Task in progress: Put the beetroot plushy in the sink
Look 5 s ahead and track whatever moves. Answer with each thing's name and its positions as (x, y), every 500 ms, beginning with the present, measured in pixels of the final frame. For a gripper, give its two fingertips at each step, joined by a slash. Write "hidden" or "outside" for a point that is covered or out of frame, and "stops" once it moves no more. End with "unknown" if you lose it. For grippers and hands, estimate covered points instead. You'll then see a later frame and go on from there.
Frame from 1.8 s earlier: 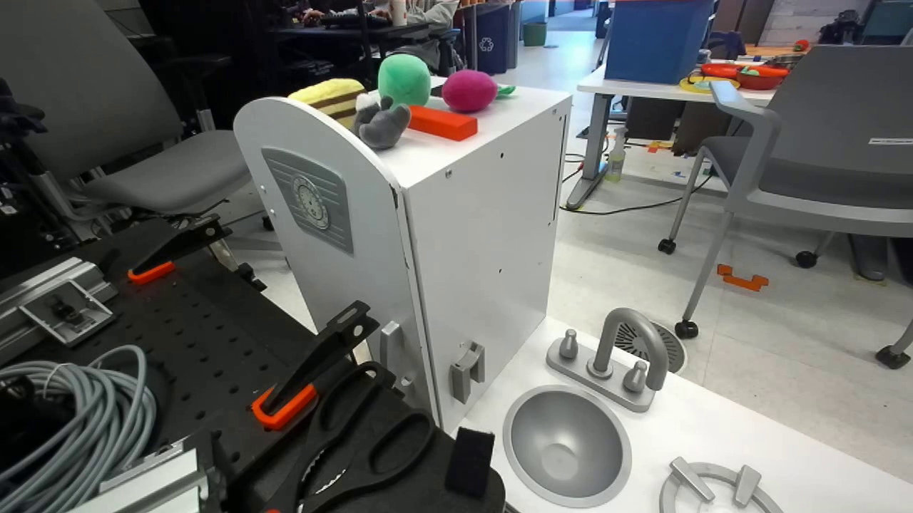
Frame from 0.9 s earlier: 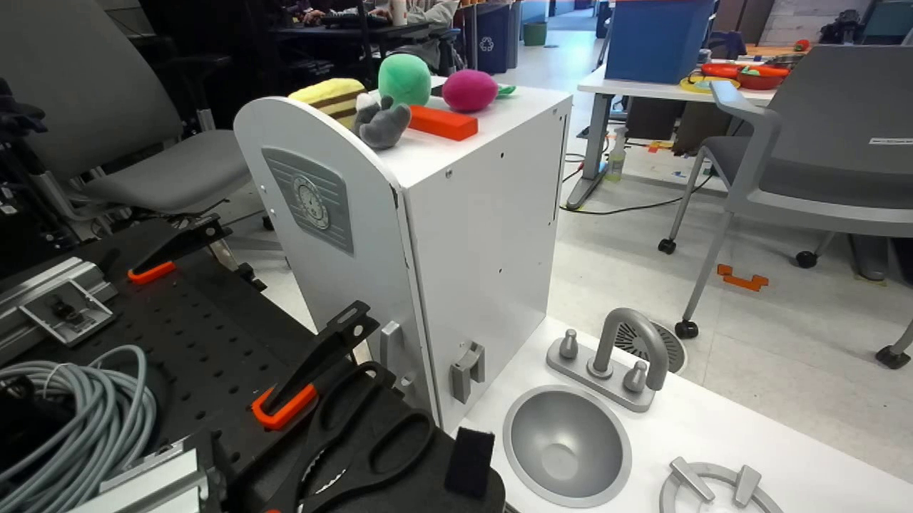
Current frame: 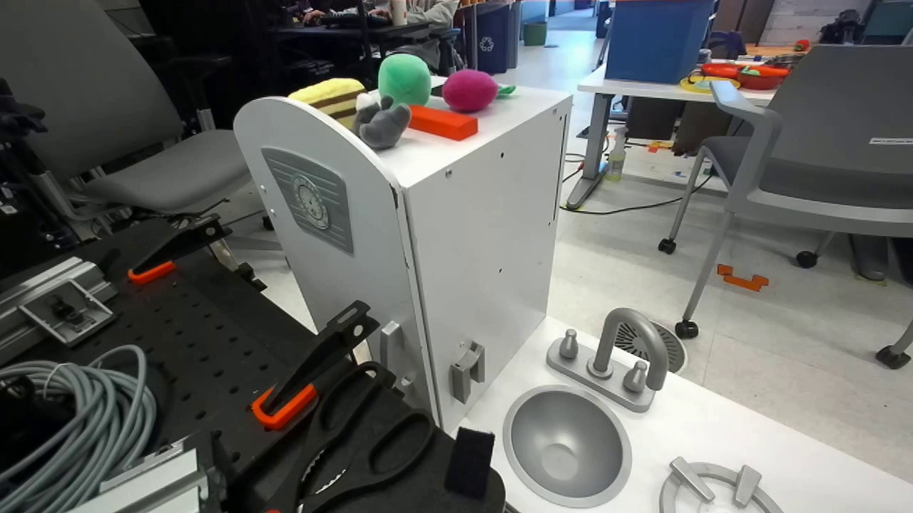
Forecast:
black robot gripper: outside outside outside outside outside outside (442, 20)/(511, 23) (439, 44)/(508, 48) (440, 62)/(509, 68) (442, 76)/(506, 83) (442, 80)/(505, 88)

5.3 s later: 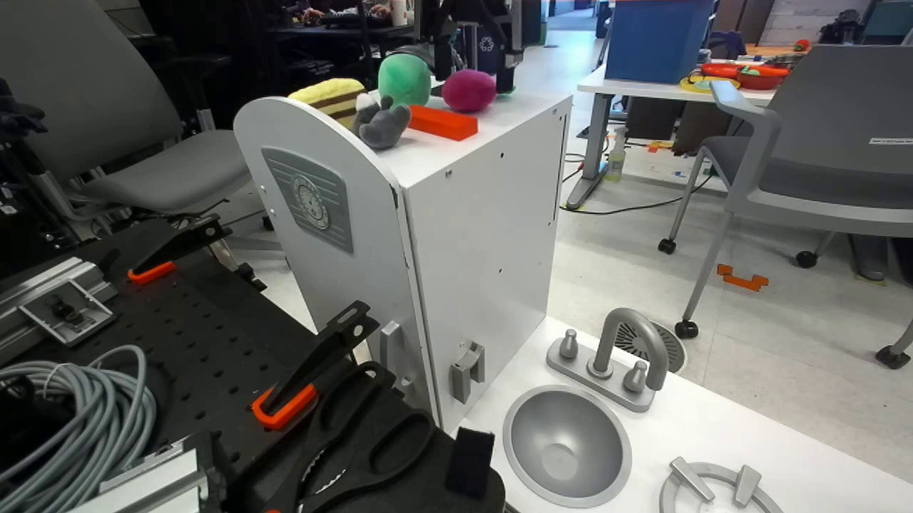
magenta beetroot plushy: (472, 90) (472, 90) (472, 90) (472, 90) (473, 90) (473, 91) (471, 91) (472, 91) (472, 86) (471, 76) (470, 65)
black robot gripper: (442, 83)/(504, 91) (452, 88)/(513, 98) (451, 89)/(511, 99) (447, 88)/(506, 99) (449, 90)/(509, 101) (452, 91)/(515, 102) (445, 88)/(505, 98) (448, 88)/(507, 98) (452, 85)/(507, 94) (453, 78)/(497, 87) (453, 71)/(488, 80)

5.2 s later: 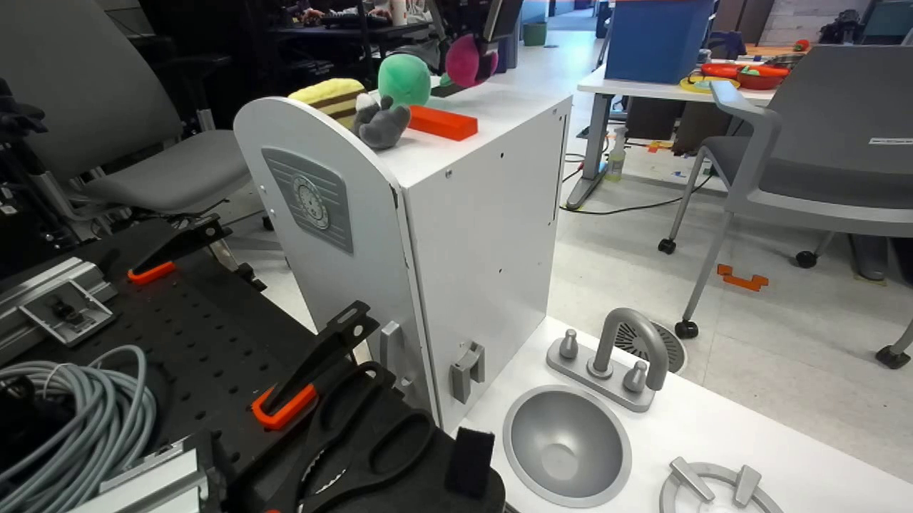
magenta beetroot plushy: (469, 61) (467, 40) (464, 19) (467, 2) (491, 2) (511, 0) hidden hidden hidden hidden (636, 24)
black robot gripper: (454, 68)/(484, 77) outside outside outside outside outside outside outside outside outside (619, 35)/(650, 47)

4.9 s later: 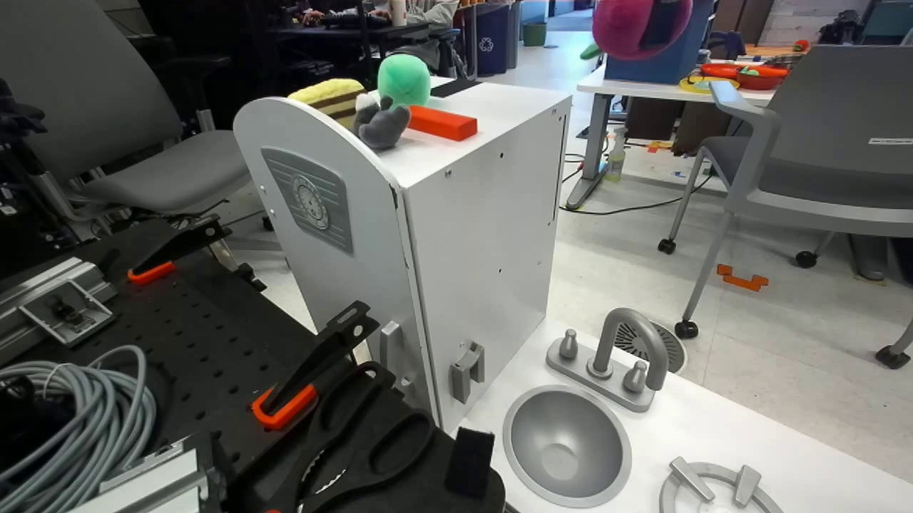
magenta beetroot plushy: (639, 21) (628, 32) (649, 32) (671, 32) (693, 31) (683, 53) (676, 66) (692, 66) (699, 71) (645, 86) (600, 154)
black robot gripper: (622, 31)/(653, 43) (611, 45)/(643, 57) (633, 45)/(671, 56) (658, 44)/(702, 54) (682, 43)/(733, 51) (670, 63)/(720, 73) (663, 76)/(712, 86) (679, 76)/(733, 85) (684, 80)/(740, 89) (633, 96)/(681, 108) (583, 111)/(654, 126)

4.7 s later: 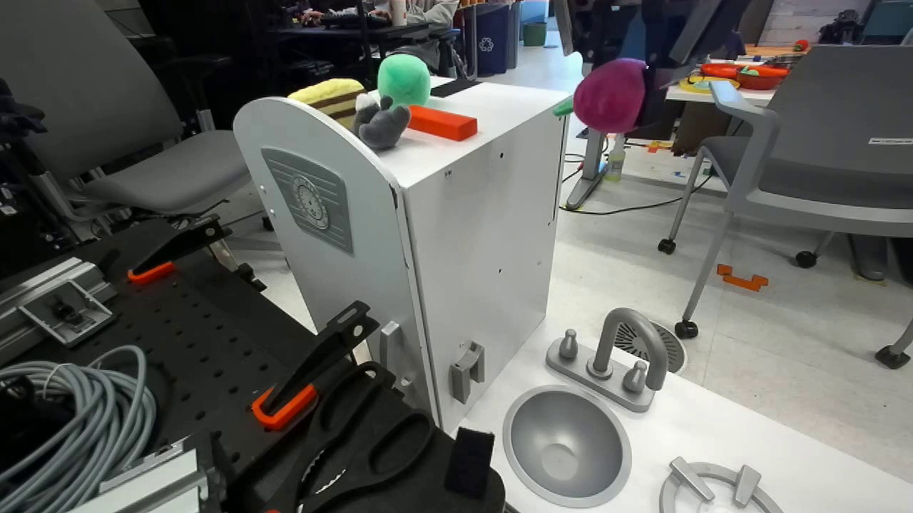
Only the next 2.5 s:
magenta beetroot plushy: (611, 97) (576, 312) (558, 424) stops
black robot gripper: (602, 107)/(646, 121) (582, 111)/(656, 126) stops

